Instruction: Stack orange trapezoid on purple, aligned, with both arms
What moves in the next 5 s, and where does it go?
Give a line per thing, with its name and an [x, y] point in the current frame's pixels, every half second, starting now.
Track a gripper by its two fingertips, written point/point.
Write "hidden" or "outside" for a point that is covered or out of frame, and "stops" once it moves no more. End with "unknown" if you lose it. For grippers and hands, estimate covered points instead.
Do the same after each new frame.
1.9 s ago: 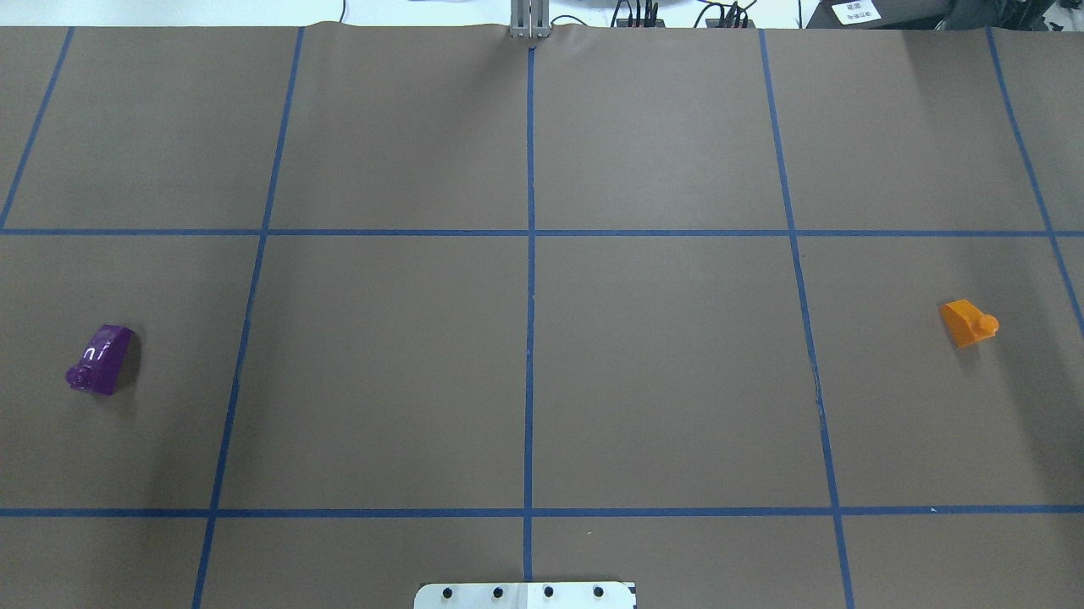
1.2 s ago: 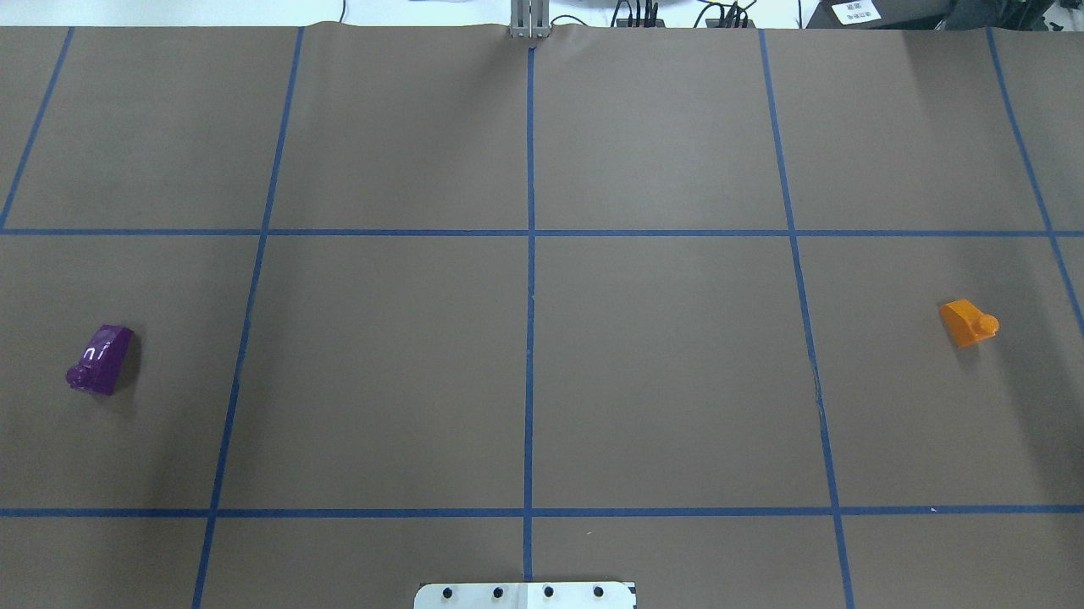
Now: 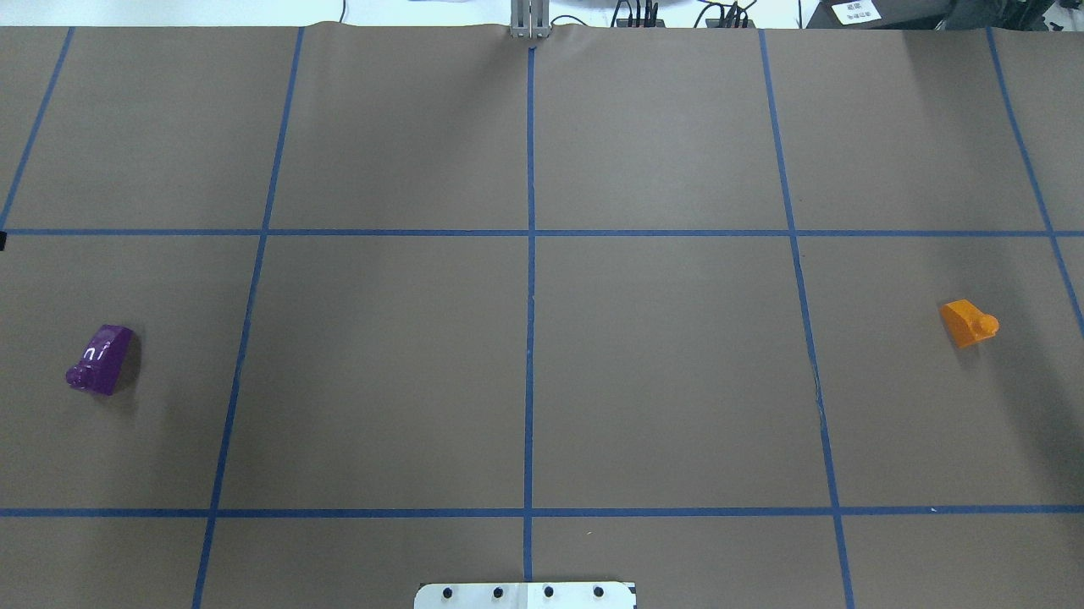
purple trapezoid block: [102, 360] [102, 360] [102, 360] [102, 360] [101, 360] [97, 360] [131, 344] [237, 291] [368, 269] [484, 252] [514, 260]
robot's left gripper: outside [29, 326]/[97, 323] [53, 361]/[120, 363] [52, 369]/[119, 372] [62, 372]/[117, 374] [89, 374]/[113, 376] [122, 356]/[145, 359] [233, 300]/[255, 306] [380, 261]/[401, 270] [471, 259]/[491, 268] [502, 265]/[522, 273]

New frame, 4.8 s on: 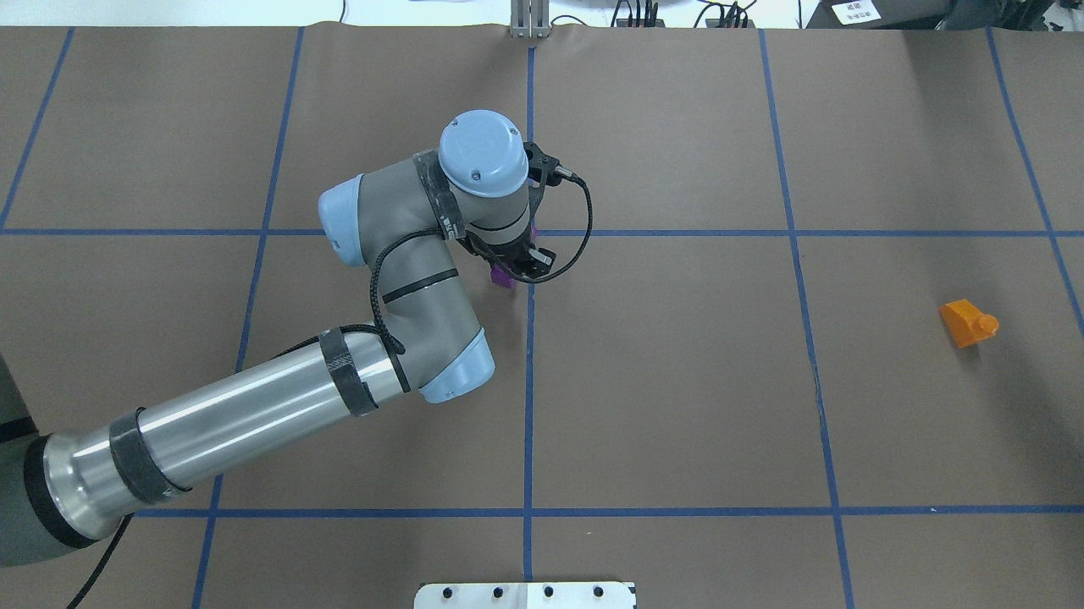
orange trapezoid block: [969, 323] [969, 323] [969, 323] [969, 323] [969, 323] [969, 323] [965, 324] [947, 314] [890, 267] [733, 245] [624, 243]
robot's left gripper: [496, 262]/[516, 271] [505, 268]/[525, 277] [498, 258]/[543, 275] [458, 189]/[518, 205] [389, 123]/[458, 142] [254, 91]/[327, 120] [231, 92]/[304, 122] [224, 99]/[296, 128] [160, 101]/[232, 135] [15, 106]/[86, 144] outside/[13, 190]
robot's right gripper: outside outside outside [1026, 191]/outside [968, 262]/[1030, 252] [960, 307]/[1016, 297] [941, 332]/[993, 320] [943, 332]/[963, 327] [873, 272]/[894, 270] [719, 237]/[743, 240] [565, 259]/[590, 267]

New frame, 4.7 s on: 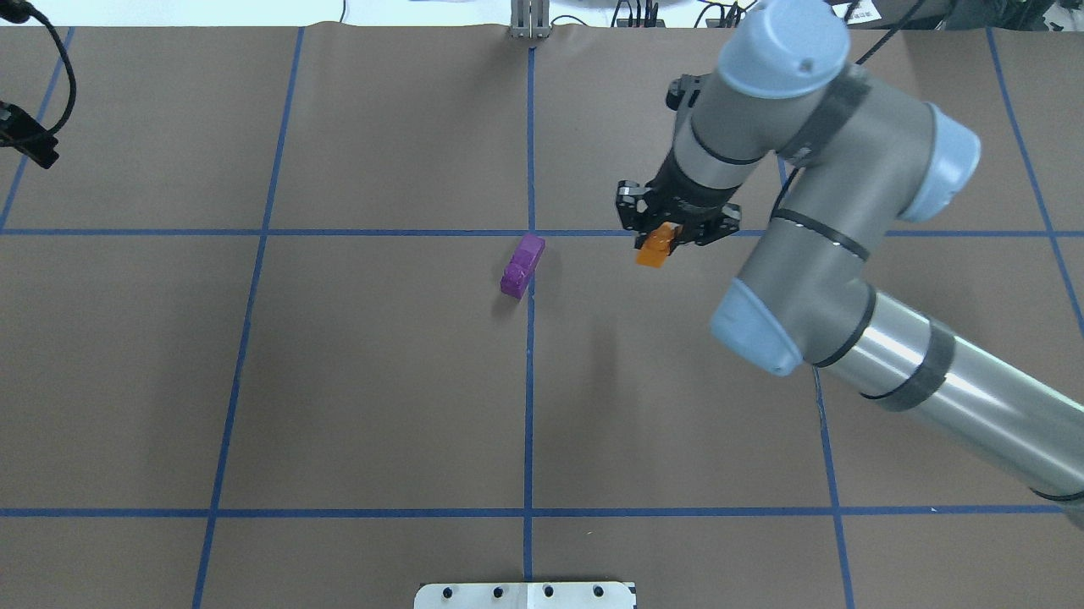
orange trapezoid block: [657, 242] [603, 244] [549, 246] [509, 248] [512, 250] [514, 253] stops
robot's left gripper: outside/[50, 159] outside outside stops
robot's right gripper: [650, 243]/[675, 248] [529, 267]/[553, 277] [491, 259]/[513, 271] [498, 245]/[519, 256] [504, 249]/[524, 260] [504, 256]/[523, 267] [505, 257]/[525, 268] [507, 259]/[527, 270] [504, 260]/[524, 270] [503, 260]/[523, 270] [491, 252]/[533, 275]

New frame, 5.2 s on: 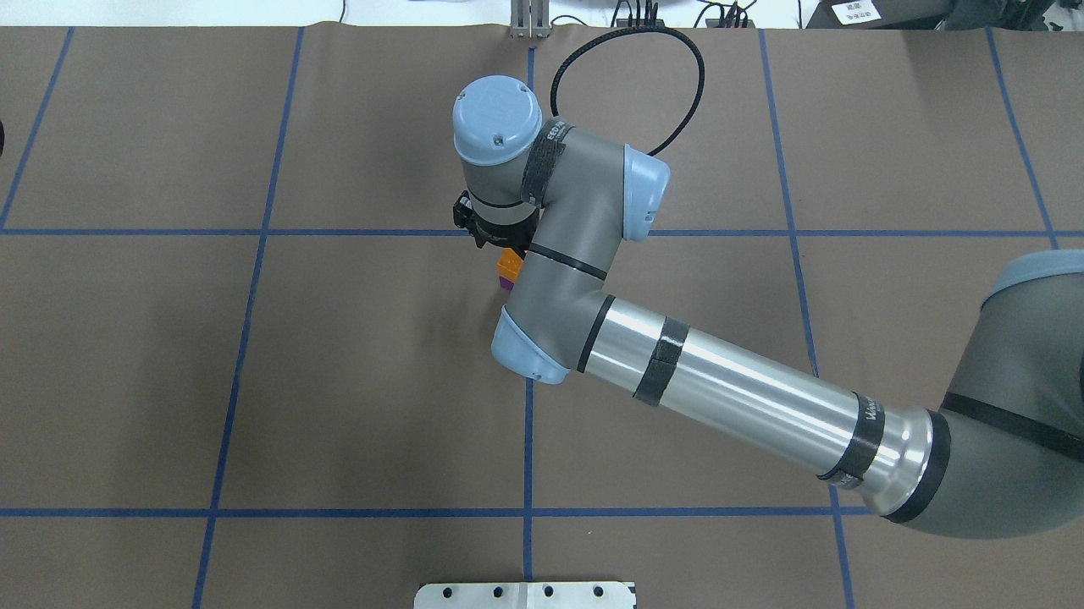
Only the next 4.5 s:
robot's right gripper: [483, 240]/[538, 269] [572, 199]/[636, 218] [840, 185]/[909, 181] outside outside outside outside stops

